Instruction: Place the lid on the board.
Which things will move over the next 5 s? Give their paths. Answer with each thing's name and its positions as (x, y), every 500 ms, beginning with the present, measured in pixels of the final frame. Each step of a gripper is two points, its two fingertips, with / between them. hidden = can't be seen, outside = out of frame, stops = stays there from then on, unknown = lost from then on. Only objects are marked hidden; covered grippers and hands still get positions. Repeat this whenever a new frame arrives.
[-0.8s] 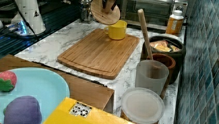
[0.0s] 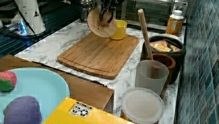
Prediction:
round wooden lid with knob: (102, 23) (94, 34) (86, 45) (84, 51) (87, 53) (89, 55) stops
black robot gripper: (101, 21)/(108, 23) (92, 31)/(100, 33) (83, 41)/(91, 43) (80, 42)/(91, 46) (81, 38)/(96, 43) (82, 34)/(102, 40) (81, 34)/(102, 40) (80, 34)/(101, 41) (80, 35)/(101, 41) stops

